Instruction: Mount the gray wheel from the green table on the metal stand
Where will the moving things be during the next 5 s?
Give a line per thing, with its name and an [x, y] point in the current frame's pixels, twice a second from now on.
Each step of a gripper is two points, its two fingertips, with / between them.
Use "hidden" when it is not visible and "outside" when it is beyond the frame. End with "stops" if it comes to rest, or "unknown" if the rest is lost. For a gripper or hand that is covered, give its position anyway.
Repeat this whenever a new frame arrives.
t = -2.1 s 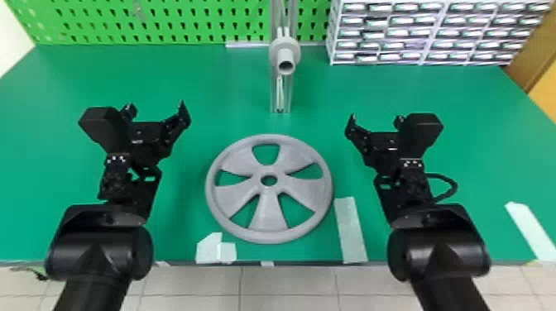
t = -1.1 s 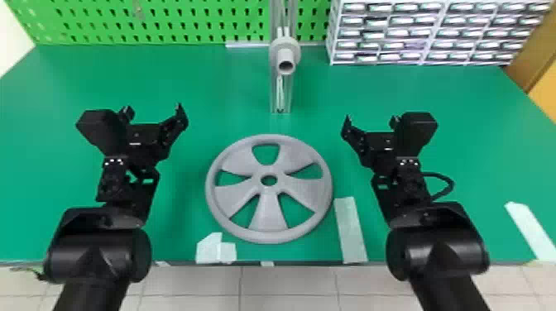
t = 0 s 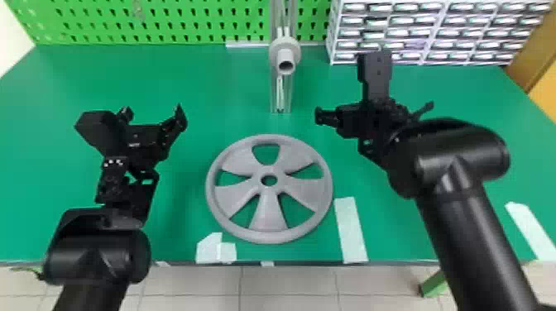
robot's left gripper: [130, 104]/[177, 102] [129, 103]/[176, 101] [131, 103]/[178, 101] [133, 100]/[180, 99] [134, 98]/[182, 98] [135, 96]/[183, 96] [144, 89]/[192, 90] [153, 81]/[201, 84] [154, 79]/[202, 82] stops
robot's right gripper: [320, 108]/[360, 102] [317, 108]/[357, 101] [312, 118]/[349, 110] [325, 129]/[360, 121] [326, 130]/[361, 123] [313, 137]/[347, 130] [312, 147]/[345, 141] [311, 154]/[342, 148] [309, 161]/[338, 154] [313, 165]/[341, 156] [310, 167]/[337, 157]

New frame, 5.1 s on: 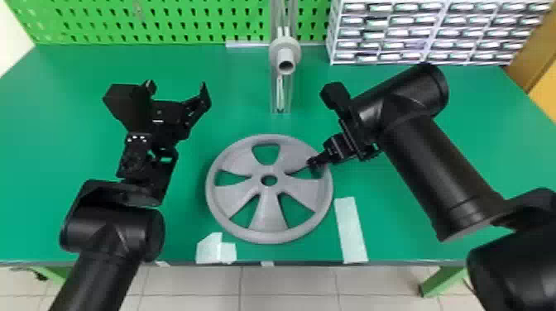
gray five-spoke wheel: [269, 187] [269, 187] [272, 185] [277, 182] [277, 175] [276, 165] [276, 154] [272, 149] [269, 144] [269, 135] [269, 128]
robot's left gripper: [154, 77]/[203, 80] [153, 76]/[202, 78] [153, 77]/[202, 80] [153, 78]/[201, 81] [151, 80]/[200, 83] [139, 84]/[191, 83] [136, 101]/[190, 98] [135, 113]/[189, 108] [131, 117]/[187, 110] [139, 122]/[195, 115] [140, 124]/[196, 116]
robot's right gripper: [310, 167]/[337, 157] [313, 169]/[330, 162] [318, 166]/[324, 164] [321, 160]/[324, 159] [322, 152]/[326, 150] [330, 142]/[334, 141] [326, 131]/[330, 129] [323, 123]/[328, 122] [325, 120]/[329, 119] [330, 112]/[334, 111] [330, 110]/[335, 109]

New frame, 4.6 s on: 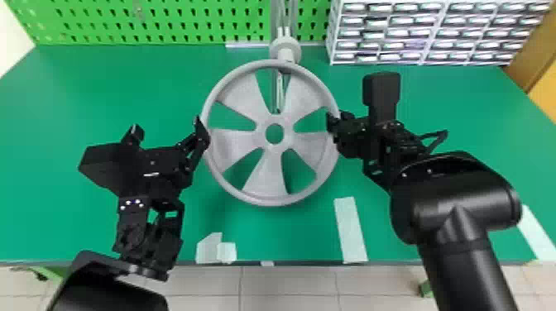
gray five-spoke wheel: [270, 133] [269, 127] [273, 112] [272, 97] [275, 89] [268, 86] [268, 84] [267, 82] [266, 80] [263, 80] [260, 81]
robot's left gripper: [140, 122]/[195, 114] [142, 125]/[197, 117] [150, 127]/[205, 119] [157, 128]/[211, 121] [169, 128]/[220, 120] [179, 124]/[228, 114] [182, 123]/[227, 111] [177, 122]/[220, 107] [169, 119]/[210, 103] [179, 110]/[207, 99] [180, 102]/[202, 94]
robot's right gripper: [331, 111]/[336, 110] [331, 108]/[336, 107] [339, 98]/[344, 97] [344, 92]/[349, 92] [348, 94]/[353, 95] [343, 91]/[349, 92] [341, 88]/[347, 89] [342, 86]/[348, 87] [344, 85]/[350, 85] [339, 85]/[345, 86] [337, 88]/[343, 88]

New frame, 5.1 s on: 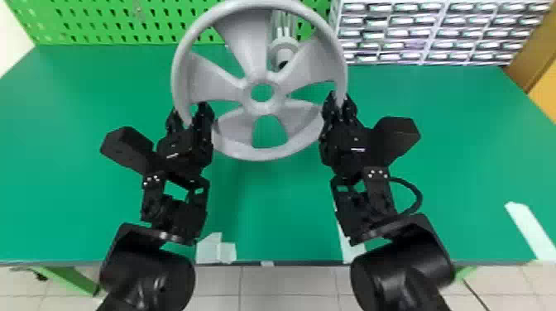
gray five-spoke wheel: [260, 81] [265, 80] [269, 80] [273, 77] [276, 72] [282, 70] [286, 66] [285, 65] [284, 64] [288, 61] [288, 59]
robot's left gripper: [181, 101]/[201, 94] [187, 100]/[200, 95] [201, 90]/[212, 88] [208, 85]/[219, 83] [209, 75]/[221, 74] [214, 71]/[226, 70] [213, 67]/[224, 66] [210, 63]/[221, 62] [209, 61]/[220, 61] [212, 59]/[223, 59] [212, 57]/[223, 57]
robot's right gripper: [338, 88]/[343, 89] [341, 87]/[347, 88] [343, 90]/[349, 91] [343, 89]/[348, 90] [347, 84]/[353, 85] [354, 82]/[360, 83] [358, 77]/[364, 78] [358, 73]/[364, 74] [360, 72]/[365, 73] [366, 67]/[372, 68] [366, 64]/[372, 64]

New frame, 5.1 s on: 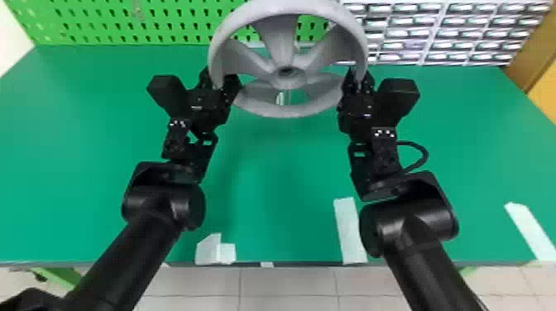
robot's right gripper: [365, 64]/[371, 64] [357, 65]/[363, 66] [357, 68]/[363, 69] stops

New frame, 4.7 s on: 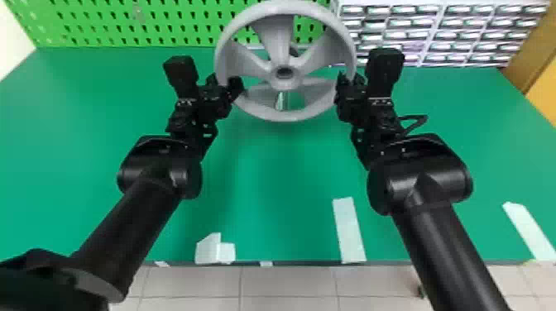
robot's left gripper: [212, 69]/[222, 69] [214, 66]/[224, 66] [215, 68]/[225, 68] [218, 72]/[228, 72] [216, 66]/[226, 66] [215, 65]/[226, 65] [209, 64]/[219, 64] [204, 60]/[214, 60] [210, 59]/[226, 59] [208, 61]/[231, 61] [204, 62]/[233, 60]
robot's right gripper: [359, 71]/[365, 71] [358, 69]/[364, 69] [360, 69]/[365, 69] [358, 76]/[363, 76] [356, 77]/[362, 77] [358, 77]/[363, 77] [353, 76]/[359, 76] [349, 75]/[354, 74] stops

